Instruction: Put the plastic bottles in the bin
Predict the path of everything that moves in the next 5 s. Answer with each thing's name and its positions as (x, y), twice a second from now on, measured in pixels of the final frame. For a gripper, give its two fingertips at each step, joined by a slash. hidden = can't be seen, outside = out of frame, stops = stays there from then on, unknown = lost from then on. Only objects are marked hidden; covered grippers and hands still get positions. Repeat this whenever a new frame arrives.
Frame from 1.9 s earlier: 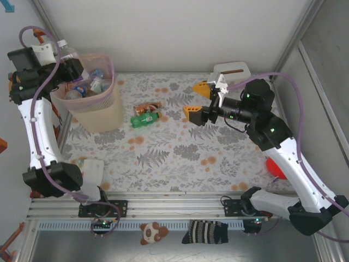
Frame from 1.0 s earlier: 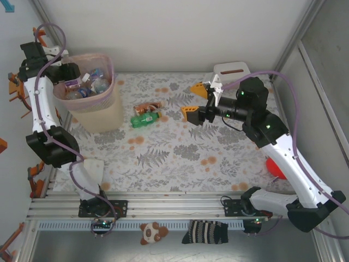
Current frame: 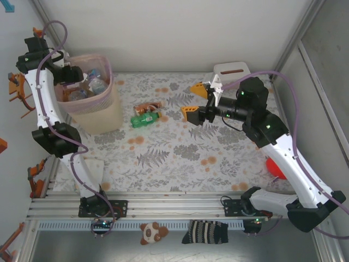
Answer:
clear bottle with purple label: (69, 72) (68, 72) (68, 72) (67, 71) (68, 71) (70, 71) (70, 70) (70, 67) (88, 73) (96, 78) (95, 77)
robot's left gripper: (63, 80)/(80, 78) (59, 76)/(78, 74) (56, 67)/(74, 66) (60, 69)/(74, 68) (52, 63)/(70, 63) (60, 73)/(81, 74) (62, 73)/(78, 74) (58, 61)/(74, 61) (85, 77)/(98, 76) (86, 82)/(102, 80) (96, 70)/(113, 72)
robot's right gripper: (181, 108)/(190, 91) (182, 109)/(191, 91) (182, 109)/(191, 91) (183, 109)/(192, 91) (184, 109)/(193, 91) (185, 110)/(193, 92) (187, 111)/(195, 93) stops

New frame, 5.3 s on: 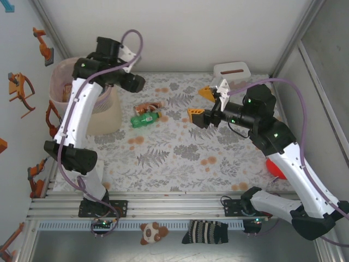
green plastic bottle: (145, 119) (145, 119) (145, 119) (145, 119) (145, 120) (147, 123) (150, 124) (151, 126) (151, 126) (152, 119) (140, 95)
robot's left gripper: (127, 75)/(141, 84) (143, 97)/(154, 108) (147, 110)/(155, 119) (146, 113)/(154, 122) (147, 113)/(155, 121) (148, 115)/(158, 124) (147, 119)/(157, 128) (149, 122)/(158, 130) (150, 123)/(159, 129) (151, 118)/(159, 124) (137, 89)/(148, 94)
robot's right gripper: (188, 110)/(198, 94) (191, 107)/(203, 92) (192, 107)/(204, 93) stops

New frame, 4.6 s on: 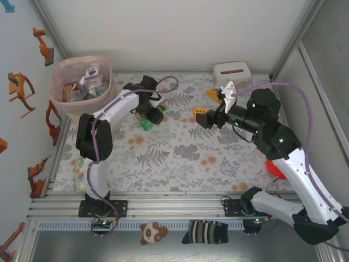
green plastic bottle: (152, 118) (137, 89) (84, 72) (60, 71) (63, 81) (68, 90) stops
robot's left gripper: (150, 115)/(159, 121) (131, 84)/(141, 89) (77, 67)/(91, 69) (49, 65)/(64, 68) (55, 77)/(68, 80) (62, 86)/(79, 89) (54, 68)/(75, 72) (91, 66)/(107, 72) (133, 81)/(145, 90) (141, 98)/(151, 107) (147, 105)/(156, 113)
robot's right gripper: (194, 109)/(206, 95) (194, 109)/(206, 95) (191, 109)/(203, 95) (189, 106)/(201, 91) (189, 105)/(201, 90) (189, 105)/(201, 90) (191, 106)/(203, 91) (193, 108)/(204, 93) (195, 109)/(207, 94) (196, 109)/(208, 95) (195, 111)/(207, 97)

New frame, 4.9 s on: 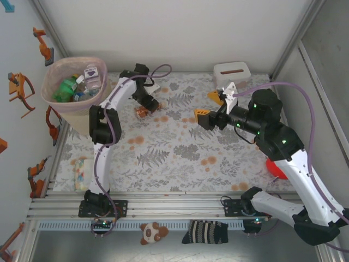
brown plastic bottle: (149, 110) (149, 112) (150, 112) (150, 113) (145, 93) (140, 68) (86, 60) (73, 71) (76, 80) (76, 84) (75, 85)
robot's left gripper: (145, 102)/(154, 110) (149, 108)/(157, 114) (149, 109)/(156, 115) (150, 111)/(156, 116) (149, 100)/(156, 105) (142, 71)/(150, 76) (91, 60)/(102, 60) (67, 71)/(76, 67) (75, 83)/(84, 77) (67, 78)/(81, 71) (78, 90)/(95, 86)

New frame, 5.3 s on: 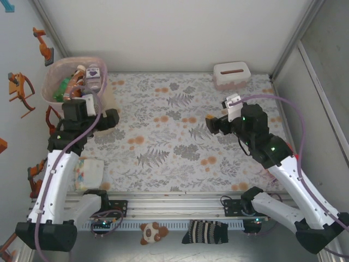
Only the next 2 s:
clear bottle with purple label: (93, 79) (93, 79) (93, 78) (95, 74) (95, 71)
robot's left gripper: (93, 117)/(114, 114) (96, 138)/(115, 135) (93, 132)/(112, 130) (97, 125)/(115, 124) (101, 123)/(118, 123)
robot's right gripper: (209, 116)/(230, 106) (234, 129)/(256, 129) (240, 128)/(259, 131) (237, 121)/(256, 123) (233, 123)/(251, 124)

